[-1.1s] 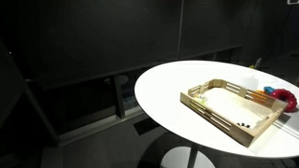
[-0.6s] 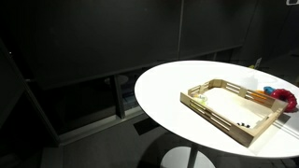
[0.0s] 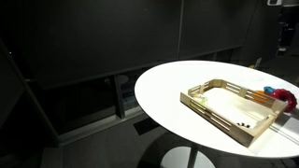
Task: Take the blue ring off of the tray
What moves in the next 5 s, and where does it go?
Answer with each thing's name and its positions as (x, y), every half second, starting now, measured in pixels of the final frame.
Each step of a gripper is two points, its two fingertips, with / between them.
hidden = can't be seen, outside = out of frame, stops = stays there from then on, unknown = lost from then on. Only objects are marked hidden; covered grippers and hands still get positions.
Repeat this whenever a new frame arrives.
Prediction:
gripper: (282, 48)/(280, 56) (252, 55)/(248, 61) (233, 65)/(227, 70) (232, 67)/(225, 72) (224, 75)/(217, 80) (220, 84)/(212, 90) (219, 85)/(209, 91) (215, 85)/(204, 92) (211, 87)/(200, 94) (208, 91)/(199, 97) (206, 94)/(203, 96)

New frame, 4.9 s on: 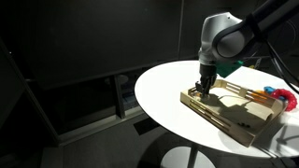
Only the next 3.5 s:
clear plastic ring: (201, 97) (203, 90) (212, 83) (231, 77) (251, 71) (263, 79) (275, 88) (274, 91)
red ring: (284, 100) (284, 100) (284, 100) (284, 100) (284, 100) (285, 102) (287, 105) (288, 108)
gripper: (207, 93)/(202, 97) (206, 92)/(203, 94) (214, 80)/(211, 81) (233, 71)/(230, 72) (256, 71)/(252, 72) (277, 80)/(274, 82) (285, 87)/(279, 91) (287, 76)/(275, 84)

